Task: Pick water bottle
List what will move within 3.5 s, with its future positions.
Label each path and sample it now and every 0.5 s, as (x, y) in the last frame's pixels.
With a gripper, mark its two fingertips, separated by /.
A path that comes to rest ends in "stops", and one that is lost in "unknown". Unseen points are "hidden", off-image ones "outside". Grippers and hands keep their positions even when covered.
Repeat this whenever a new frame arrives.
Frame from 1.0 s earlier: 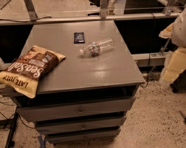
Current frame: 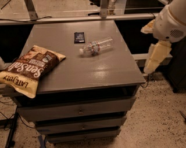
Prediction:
clear plastic water bottle: (98, 47) (98, 47) (98, 47) (98, 47) (98, 47) (97, 42) (97, 37) (97, 34)
robot gripper: (147, 72)/(142, 31) (132, 66)/(127, 29) (117, 60)/(112, 27) (111, 57)/(107, 29) (106, 54)/(103, 33) (106, 49)/(104, 32) (106, 45)/(105, 31) (105, 41)/(106, 30)

